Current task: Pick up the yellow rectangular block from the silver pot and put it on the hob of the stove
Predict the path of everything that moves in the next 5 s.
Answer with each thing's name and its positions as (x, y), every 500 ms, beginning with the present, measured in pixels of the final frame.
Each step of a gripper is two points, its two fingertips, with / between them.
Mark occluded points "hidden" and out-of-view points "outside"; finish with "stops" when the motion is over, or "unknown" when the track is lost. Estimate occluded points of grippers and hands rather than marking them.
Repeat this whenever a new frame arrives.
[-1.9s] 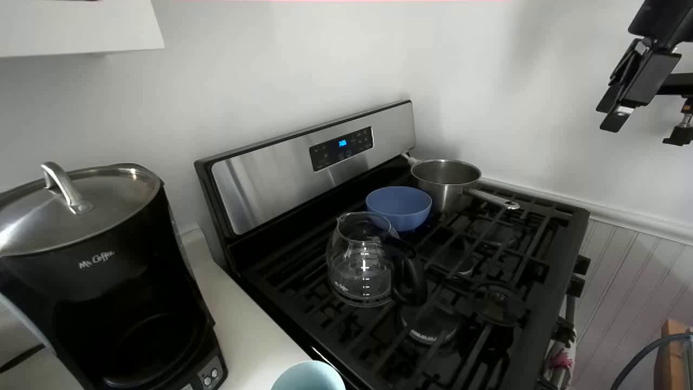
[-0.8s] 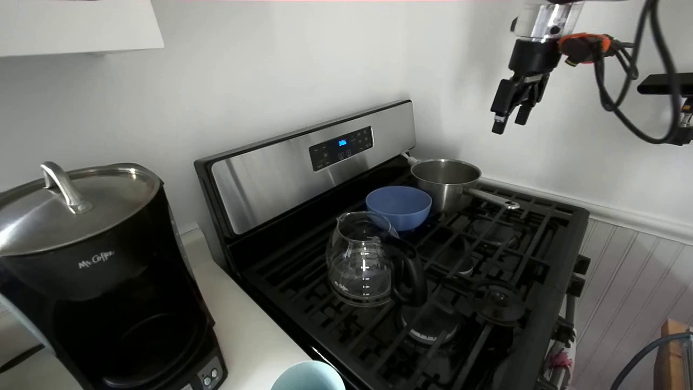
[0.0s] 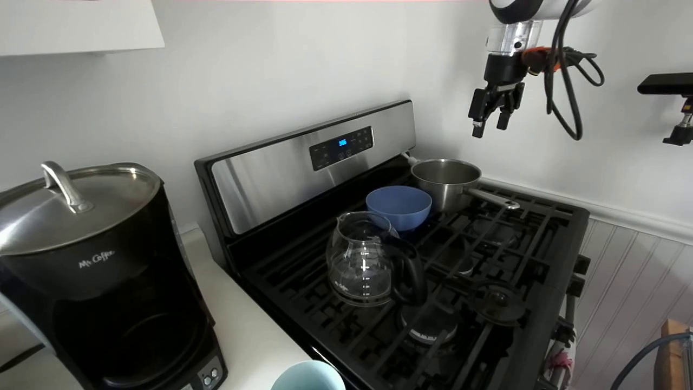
gripper: (501, 130)/(478, 138) (480, 142)/(459, 147) (464, 153)/(440, 158) (454, 160)/(431, 165) (447, 181)/(427, 187) (443, 184)/(424, 191) (446, 183)/(426, 189) (452, 184)/(429, 189) (448, 183)/(425, 188) (443, 184)/(419, 190) (442, 186)/(419, 192)

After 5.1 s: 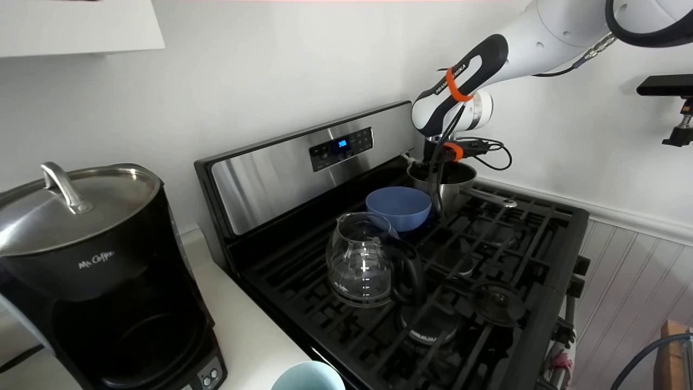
yellow rectangular block: hidden hidden hidden hidden hidden (457, 188) (468, 193) (462, 190) (462, 183) (468, 175) (470, 167)
silver pot: (443, 185) (443, 185) (443, 185) (443, 185) (443, 185) (449, 187) (460, 191) stops
gripper: (442, 186)/(419, 192) (435, 192)/(422, 196) (432, 192)/(424, 195) (436, 191)/(428, 194) (448, 186)/(441, 189) (461, 187)/(455, 191) (472, 193)/(465, 197) (465, 190)/(458, 194) (458, 181)/(450, 183) (471, 174)/(463, 176) (472, 165)/(464, 166)

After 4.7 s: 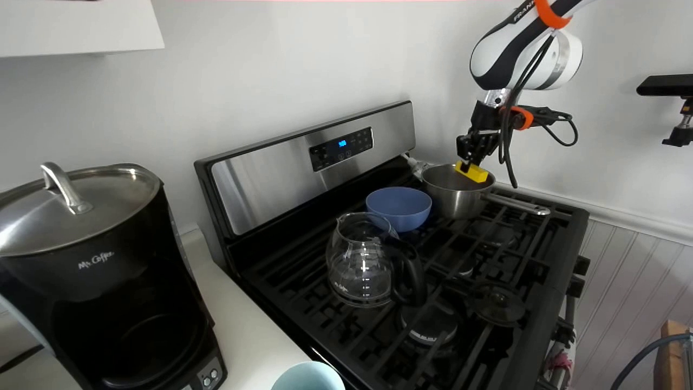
yellow rectangular block: (471, 172) (470, 164) (469, 166) (486, 165) (525, 165) (535, 177) (524, 193) (526, 203) stops
gripper: (473, 170)/(465, 171) (471, 160)/(462, 161) (465, 165)/(456, 166) (483, 164)/(474, 165) (530, 157)/(522, 161) (532, 178)/(528, 182) (522, 189)/(519, 195) (524, 201)/(521, 207) (522, 202)/(518, 207) (520, 198)/(514, 205) (521, 191)/(509, 204)

